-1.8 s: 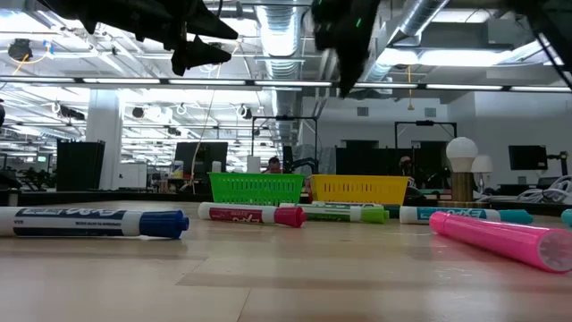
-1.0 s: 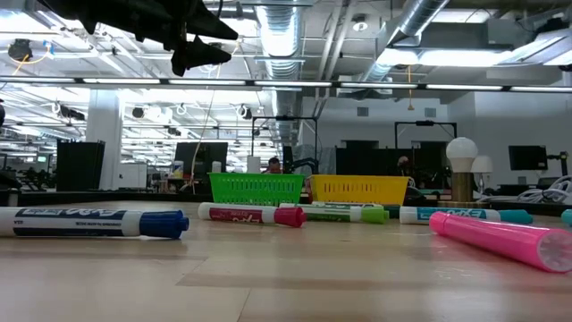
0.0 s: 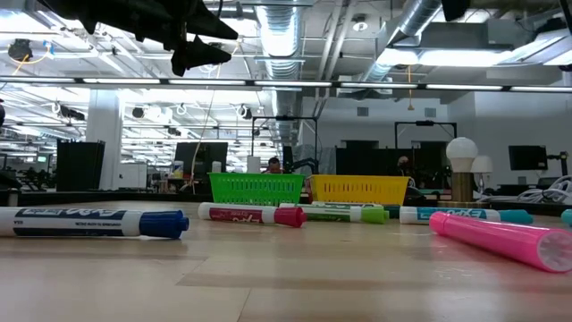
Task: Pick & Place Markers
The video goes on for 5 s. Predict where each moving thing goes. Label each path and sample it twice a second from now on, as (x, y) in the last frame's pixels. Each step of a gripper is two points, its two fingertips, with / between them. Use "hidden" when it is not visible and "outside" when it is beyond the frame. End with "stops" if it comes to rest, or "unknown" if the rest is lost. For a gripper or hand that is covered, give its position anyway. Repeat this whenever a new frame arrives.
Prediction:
pink highlighter: (502, 241) (502, 241) (502, 241) (502, 241) (502, 241) (502, 241) (502, 241) (502, 240) (502, 238) (502, 236) (495, 178)
robot's right gripper: outside/(458, 19) (425, 94)/(451, 98) (463, 71)/(485, 75) (468, 81)/(485, 82) (489, 135)/(509, 140) (449, 143)/(468, 149) (426, 161)/(461, 172) (449, 171)/(487, 179) (464, 247)/(501, 244) (481, 258)/(495, 256) (468, 204)/(479, 205)

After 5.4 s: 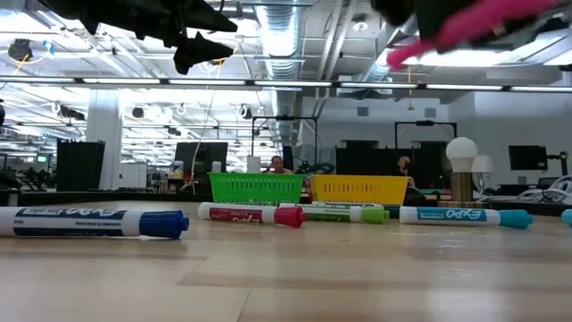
pink highlighter: (474, 22) (389, 34) (366, 88) (343, 134) hidden hidden hidden hidden hidden hidden hidden
robot's right gripper: (436, 49)/(445, 57) (373, 37)/(378, 44) (364, 102)/(366, 105) (337, 135)/(337, 135) (337, 171)/(336, 171) (336, 190)/(335, 190) (335, 190)/(333, 190) (342, 123)/(341, 125) (387, 26)/(391, 36) (419, 11)/(434, 23) (487, 86)/(513, 85)

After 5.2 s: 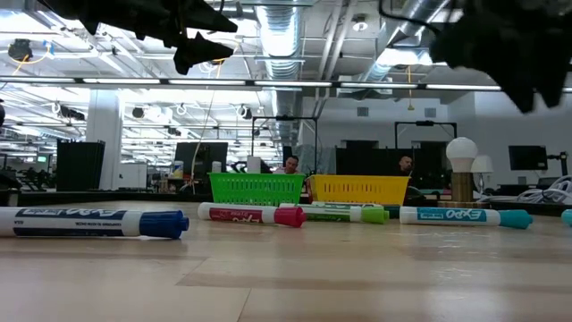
teal highlighter: (569, 217) (569, 217) (569, 217) (569, 217) (568, 217) (569, 217) (564, 190) (522, 125) (428, 50) (381, 67) (357, 105)
robot's right gripper: (530, 110)/(553, 105) outside outside outside outside outside outside (516, 130)/(527, 132) (400, 47)/(406, 53) (370, 64)/(373, 68) (346, 103)/(348, 105)

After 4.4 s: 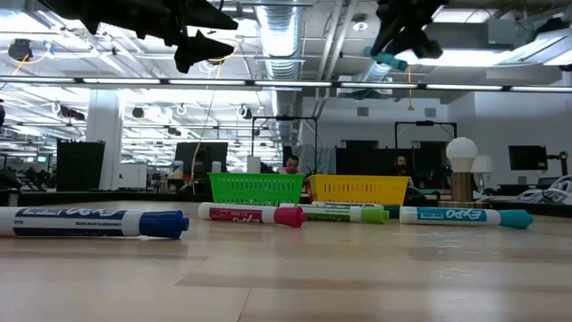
teal highlighter: (386, 59) (361, 99) (341, 126) (337, 152) hidden hidden hidden hidden hidden hidden hidden
robot's right gripper: (374, 57)/(378, 62) (351, 97)/(354, 99) (331, 124)/(332, 124) (327, 155)/(327, 155) (331, 182)/(331, 182) (331, 184)/(330, 184) (334, 191)/(333, 190) (338, 196)/(338, 196) (336, 196)/(335, 196) (344, 187)/(339, 183) (341, 113)/(342, 114)

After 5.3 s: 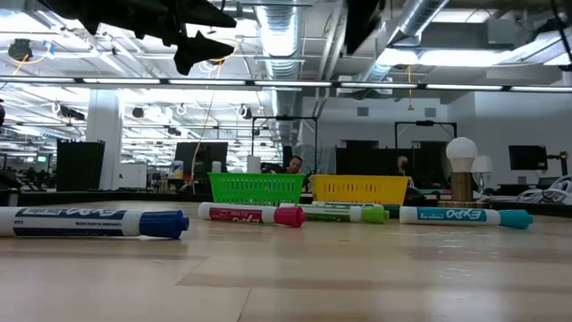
robot's left gripper: (235, 51)/(236, 27) (236, 40)/(233, 12) (236, 28)/outside outside outside outside outside outside outside outside outside
robot's right gripper: (347, 52)/(349, 59) outside outside/(400, 3) (434, 0)/(427, 27) outside/(452, 2) outside outside outside outside outside outside/(465, 2)

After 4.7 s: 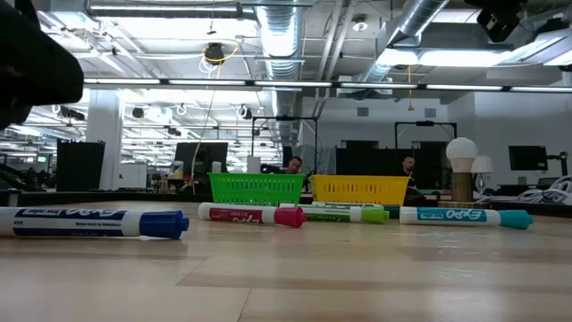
pink highlighter: hidden hidden hidden (44, 55) (229, 15) (281, 33) (286, 36) (285, 38) (286, 40) (289, 47) (294, 61)
robot's left gripper: outside outside outside outside/(13, 5) (234, 31)/(242, 20) (288, 36)/(292, 27) (288, 40)/(292, 30) (287, 42)/(291, 32) (287, 41)/(291, 32) (287, 42)/(291, 33) (285, 48)/(293, 27)
robot's right gripper: outside outside/(464, 2) outside/(464, 2) outside/(464, 3) outside/(433, 19) (369, 12)/(370, 44) (316, 30)/(319, 64) (281, 25)/(285, 59) (269, 27)/(273, 56) (271, 41)/(272, 49) (273, 49)/(274, 56)

